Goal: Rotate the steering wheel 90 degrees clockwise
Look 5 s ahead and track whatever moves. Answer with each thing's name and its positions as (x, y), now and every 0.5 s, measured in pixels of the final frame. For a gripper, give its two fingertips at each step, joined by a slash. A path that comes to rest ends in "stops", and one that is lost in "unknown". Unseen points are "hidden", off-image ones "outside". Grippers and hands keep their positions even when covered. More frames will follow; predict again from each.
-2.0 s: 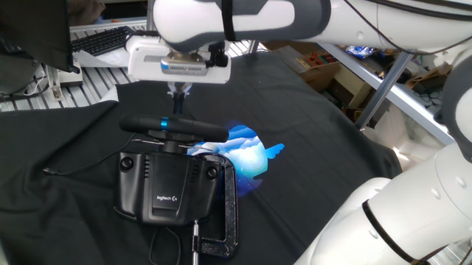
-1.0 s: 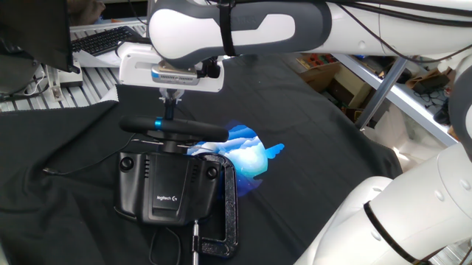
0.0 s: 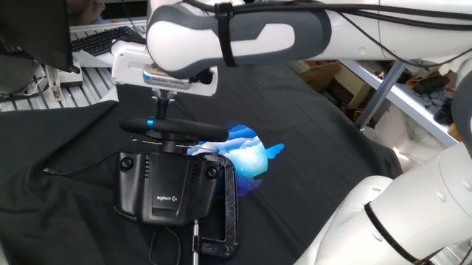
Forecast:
gripper: (162, 117)/(162, 117) (158, 117)/(158, 117) (155, 117)/(155, 117) (153, 117)/(153, 117) (149, 119)/(149, 119) (147, 119)/(147, 119) (144, 120)/(144, 120) (141, 120)/(141, 120) (144, 131)/(144, 131) (145, 147)/(145, 147) (147, 151)/(147, 151)

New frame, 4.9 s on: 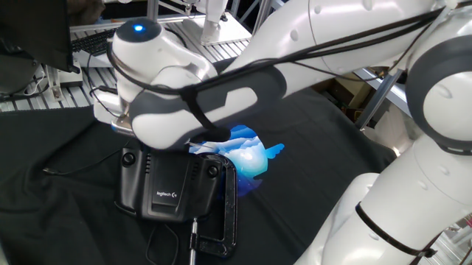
gripper: (147, 151)/(147, 151) (146, 150)/(146, 150) (146, 148)/(146, 148) (149, 141)/(149, 141) (152, 129)/(152, 129) (151, 121)/(151, 121) (149, 117)/(149, 117) (148, 114)/(148, 114) (149, 112)/(149, 112) (152, 109)/(152, 109) (153, 108)/(153, 108)

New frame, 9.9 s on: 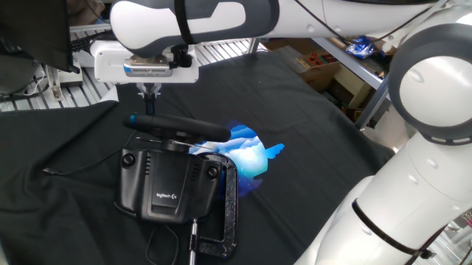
gripper: (151, 113)/(151, 113) (149, 113)/(149, 113) (146, 113)/(146, 113) (145, 116)/(145, 116) (142, 111)/(142, 111) (139, 116)/(139, 116) (137, 118)/(137, 118) (134, 118)/(134, 118) stops

